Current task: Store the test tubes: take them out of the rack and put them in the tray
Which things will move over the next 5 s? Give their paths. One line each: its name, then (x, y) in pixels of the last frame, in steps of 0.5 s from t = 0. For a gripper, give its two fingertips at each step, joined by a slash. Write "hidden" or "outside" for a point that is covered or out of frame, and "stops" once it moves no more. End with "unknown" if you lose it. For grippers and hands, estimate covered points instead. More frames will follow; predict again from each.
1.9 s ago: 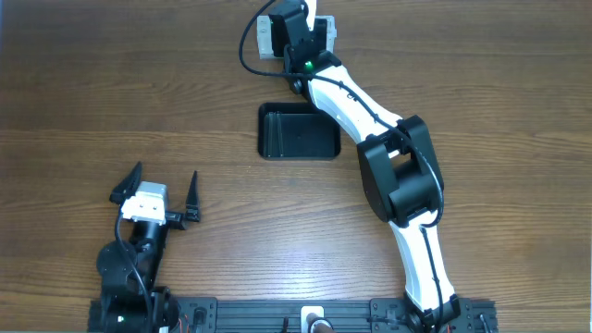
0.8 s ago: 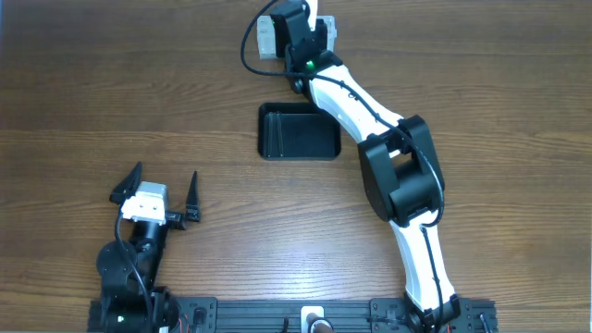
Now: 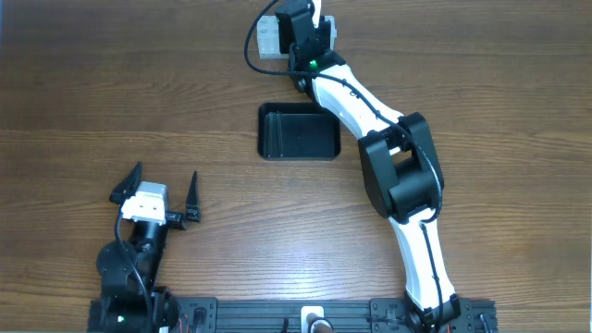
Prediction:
clear test tube: hidden hidden hidden hidden hidden hidden (304, 105) (302, 120) (303, 130) (305, 134) (313, 134)
right gripper: (300, 27)/(311, 27) (302, 27)/(308, 27) (302, 27)/(308, 27) (303, 23)/(309, 23) (304, 19)/(311, 19) (303, 57)/(310, 57) (302, 90)/(308, 90) (300, 103)/(306, 103) (300, 112)/(307, 112) (299, 117)/(309, 117) (297, 108)/(311, 108)

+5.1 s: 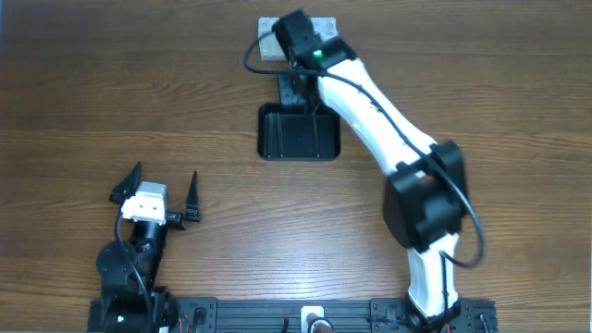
right gripper: (297, 105)/(312, 105) (309, 36)/(325, 36) (318, 26)/(334, 26) (318, 26)/(333, 26) (320, 26)/(331, 26) (321, 27)/(329, 27) (322, 27)/(328, 27) (322, 27)/(328, 27) (328, 23)/(335, 23) (327, 32)/(333, 32) (313, 65)/(319, 65)

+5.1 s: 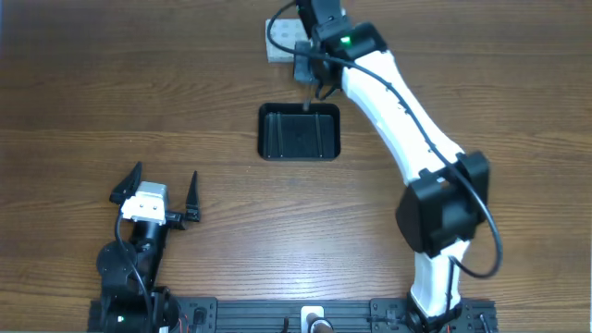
clear test tube: (318, 134) (318, 134) (318, 134) (320, 134) (322, 134) (328, 134) stops
clear test tube: (309, 92) (298, 124) (300, 133) (301, 134) (302, 135) (302, 135) (305, 135) (309, 135) (314, 135) (319, 135) (323, 135)
right gripper: (308, 77)/(314, 77) (296, 105)/(302, 105) (297, 115)/(303, 115) (297, 117)/(306, 117) (304, 106)/(316, 106) (345, 55)/(364, 55) (400, 50)/(444, 50) (413, 105)/(469, 108) (415, 133)/(473, 137) (416, 152)/(474, 155) (417, 166)/(475, 170)

